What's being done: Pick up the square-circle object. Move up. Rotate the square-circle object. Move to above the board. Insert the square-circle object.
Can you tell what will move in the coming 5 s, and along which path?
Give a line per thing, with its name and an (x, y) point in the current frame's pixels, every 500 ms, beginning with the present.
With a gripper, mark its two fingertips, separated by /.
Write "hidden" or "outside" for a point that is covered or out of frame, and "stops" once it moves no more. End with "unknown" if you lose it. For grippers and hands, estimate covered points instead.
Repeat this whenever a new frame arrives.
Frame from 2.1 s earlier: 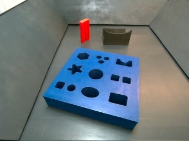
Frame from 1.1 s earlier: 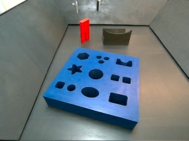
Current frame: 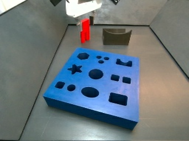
red square-circle peg: (85, 30) (85, 30) (85, 30) (86, 26) (85, 20) (83, 9) (81, 0) (81, 0) (81, 0) stops
gripper: (92, 25)/(82, 31) (89, 27)/(85, 29) (89, 26)/(85, 29) (91, 26)/(86, 29) (90, 16)/(85, 18) (88, 4)/(82, 6) outside outside stops

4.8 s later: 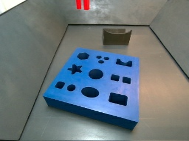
red square-circle peg: (82, 0) (83, 0) (84, 0) (84, 0) (83, 0) (83, 0) (82, 0) (82, 0) (82, 0) (81, 1) (82, 12)
gripper: outside outside outside outside outside outside outside outside outside outside (78, 8)/(87, 8)

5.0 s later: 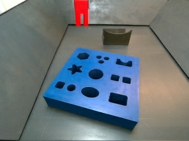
red square-circle peg: (82, 12) (82, 24) (83, 32) stops
gripper: (78, 8)/(87, 8) (79, 22)/(88, 22) (80, 29)/(88, 29) (75, 29)/(93, 30) (74, 18)/(93, 18) (73, 17)/(92, 15) (75, 18)/(91, 14) (77, 19)/(89, 13) (80, 19)/(86, 13) (83, 20)/(83, 13) (87, 19)/(80, 13)

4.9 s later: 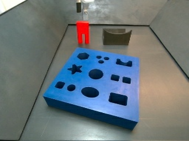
red square-circle peg: (83, 32) (83, 32) (83, 32) (83, 32) (83, 32) (83, 32) (82, 23) (80, 14) (79, 5) (78, 0) hidden
gripper: (86, 19)/(80, 13) (89, 19)/(78, 14) (91, 18)/(75, 14) (92, 17)/(74, 16) (92, 18)/(73, 17) (92, 29)/(74, 28) (87, 29)/(79, 29) (86, 16)/(77, 16) (85, 1)/outside outside outside

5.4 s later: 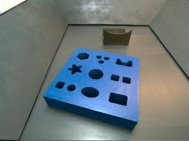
red square-circle peg: hidden hidden hidden hidden (90, 0) (89, 14) (84, 34) (75, 49) (68, 62) (62, 66) (62, 67)
gripper: outside outside outside outside outside (101, 17)/(81, 16) (97, 36)/(78, 35) (86, 50)/(69, 48) (79, 63)/(62, 61) (73, 67)/(58, 65) (73, 67)/(57, 65)

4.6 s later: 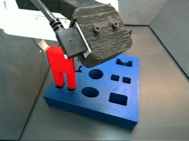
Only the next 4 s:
red square-circle peg: (62, 67) (61, 67) (62, 67) (63, 67) (65, 67) (61, 70) (58, 72) (55, 72) (56, 74)
blue board with shaped holes: (96, 84) (96, 84) (96, 84) (96, 84) (96, 84) (95, 84) (93, 83) (89, 79) (89, 78)
gripper: (73, 67)/(57, 65) (72, 67)/(57, 65) (73, 68)/(57, 66) (74, 68)/(59, 65) (76, 67)/(61, 65) (71, 71)/(56, 68) (71, 71)/(56, 68) (65, 73)/(52, 72) (64, 75)/(51, 74)

